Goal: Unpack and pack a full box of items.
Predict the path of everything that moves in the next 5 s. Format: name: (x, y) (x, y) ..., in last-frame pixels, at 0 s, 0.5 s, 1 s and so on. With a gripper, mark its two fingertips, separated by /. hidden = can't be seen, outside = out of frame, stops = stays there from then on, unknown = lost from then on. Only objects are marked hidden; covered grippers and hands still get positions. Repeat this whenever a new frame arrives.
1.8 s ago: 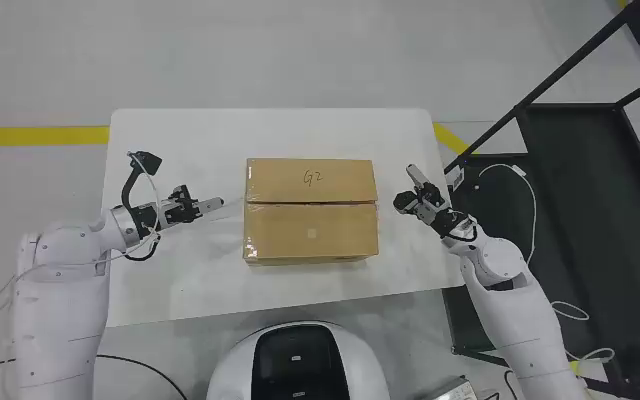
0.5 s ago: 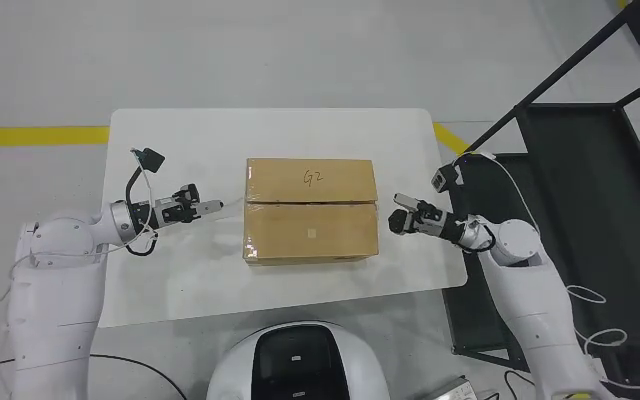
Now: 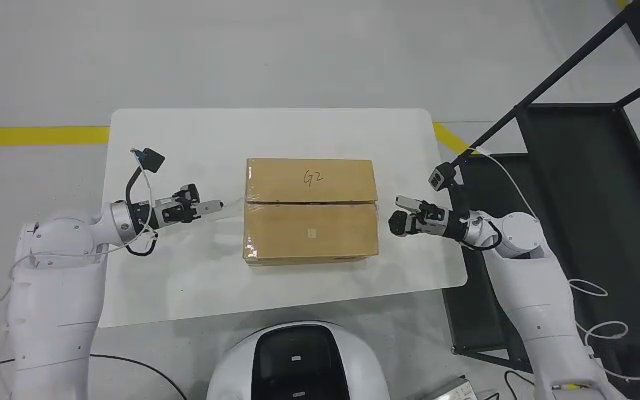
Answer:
robot's right gripper: (399, 198)/(388, 221) (389, 198)/(382, 215) (378, 201)/(371, 215) (388, 200)/(371, 217) (394, 230)/(367, 242) (368, 285)/(355, 283) (344, 286)/(348, 283) (342, 278)/(346, 277) (378, 233)/(363, 250) (370, 186)/(364, 218) (370, 151)/(357, 186)

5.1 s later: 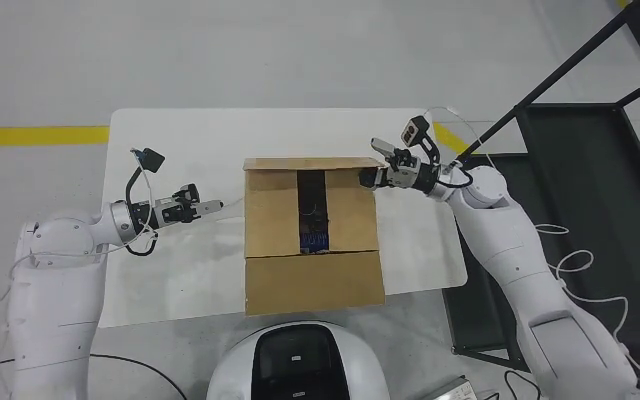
robot's left gripper: (204, 194)/(221, 206) (204, 194)/(221, 206) (204, 194)/(221, 206) (204, 194)/(221, 206) (204, 194)/(221, 206) (204, 194)/(221, 206) (206, 194)/(223, 206) (216, 195)/(234, 216) (216, 191)/(219, 205) (211, 189)/(208, 195) (210, 183)/(202, 168)
robot's right gripper: (375, 139)/(358, 175) (380, 121)/(360, 158) (379, 113)/(360, 150) (361, 88)/(353, 129) (351, 88)/(351, 129) (345, 96)/(350, 136) (348, 87)/(341, 126) (330, 133)/(327, 165) (316, 178)/(325, 201) (316, 178)/(325, 201) (285, 211)/(305, 228)

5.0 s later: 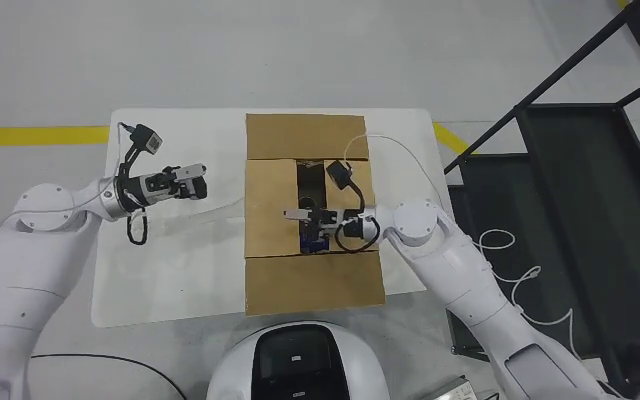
robot's left gripper: (210, 183)/(202, 168) (212, 182)/(205, 166) (202, 165)/(189, 144) (194, 146)/(168, 128) (211, 180)/(213, 157) (220, 194)/(222, 174) (241, 220)/(246, 207) (255, 215)/(263, 201) (250, 191)/(255, 184) (303, 196)/(322, 191) (309, 194)/(329, 187)
robot's right gripper: (285, 211)/(305, 228) (283, 215)/(303, 232) (249, 236)/(269, 244) (197, 252)/(221, 244) (193, 245)/(219, 241) (264, 213)/(282, 221) (321, 195)/(324, 211) (339, 182)/(337, 203) (361, 196)/(353, 216) (403, 193)/(379, 216) (403, 193)/(378, 216)

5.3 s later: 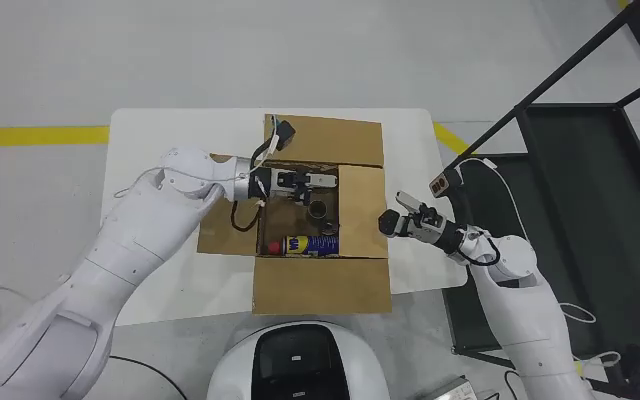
cardboard box: (321, 213) (321, 213) (321, 213) (321, 213) (323, 211) (324, 210) (320, 210) (311, 210) (299, 210) stops
hollow metal cylinder: (317, 211) (317, 211) (317, 211) (317, 211) (318, 209) (318, 207) (314, 207) (306, 207) (295, 208) stops
WD-40 spray can: (306, 245) (306, 245) (306, 245) (306, 245) (310, 244) (312, 243) (308, 243) (300, 243) (288, 243) stops
metal bearing ring: (329, 228) (329, 228) (329, 228) (329, 228) (330, 224) (331, 222) (328, 222) (320, 222) (309, 222) stops
robot's left gripper: (316, 194)/(336, 181) (331, 195)/(362, 183) (353, 180)/(374, 166) (384, 192)/(407, 182) (384, 196)/(404, 182) (362, 184)/(372, 175) (321, 187)/(324, 184) (290, 192)/(285, 195) (271, 189)/(262, 189) (220, 174)/(200, 169) (217, 182)/(208, 166)
robot's right gripper: (401, 193)/(377, 218) (408, 226)/(386, 248) (381, 249)/(367, 268) (371, 261)/(360, 279) (414, 218)/(387, 239) (449, 185)/(418, 208) (414, 176)/(400, 204) (386, 175)/(378, 204) (381, 171)/(372, 193) (308, 207)/(339, 193) (296, 216)/(334, 194)

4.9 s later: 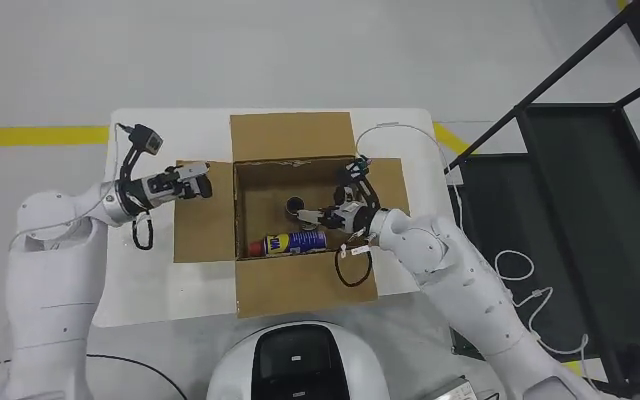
hollow metal cylinder: (295, 208) (295, 208) (295, 208) (295, 208) (295, 208) (295, 208) (294, 208) (296, 208) (316, 207) (347, 195) (377, 183)
robot's left gripper: (215, 181)/(206, 165) (221, 190)/(210, 177) (219, 196)/(212, 186) (219, 196)/(212, 186) (169, 164)/(146, 152) (160, 164)/(134, 152) stops
robot's right gripper: (296, 216)/(334, 194) (292, 223)/(334, 194) (277, 229)/(317, 195) (277, 229)/(317, 195) (274, 229)/(312, 196) (270, 220)/(309, 190) (273, 216)/(302, 196) (280, 207)/(293, 198) (301, 207)/(315, 195) (302, 207)/(316, 195) (321, 195)/(336, 184)

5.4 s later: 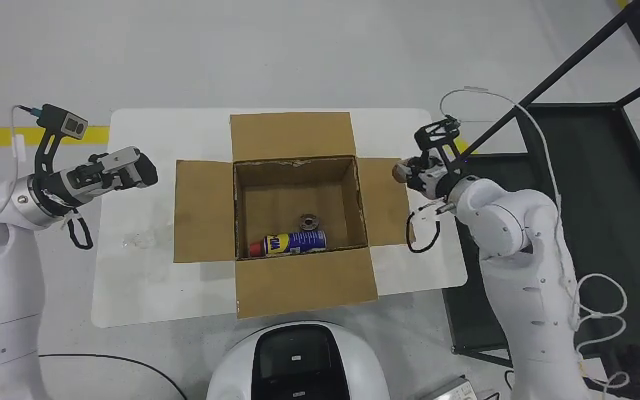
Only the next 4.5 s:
hollow metal cylinder: (402, 173) (425, 183) (421, 184) (424, 187) (426, 188) (426, 188) hidden (426, 188) stops
robot's right gripper: (395, 167)/(412, 160) (419, 174)/(433, 172) (414, 176)/(428, 175) (415, 178)/(428, 179) (408, 173)/(448, 179) (399, 155)/(448, 152) (326, 203)/(375, 170) (319, 207)/(368, 174) (313, 214)/(359, 178) (292, 224)/(334, 187)

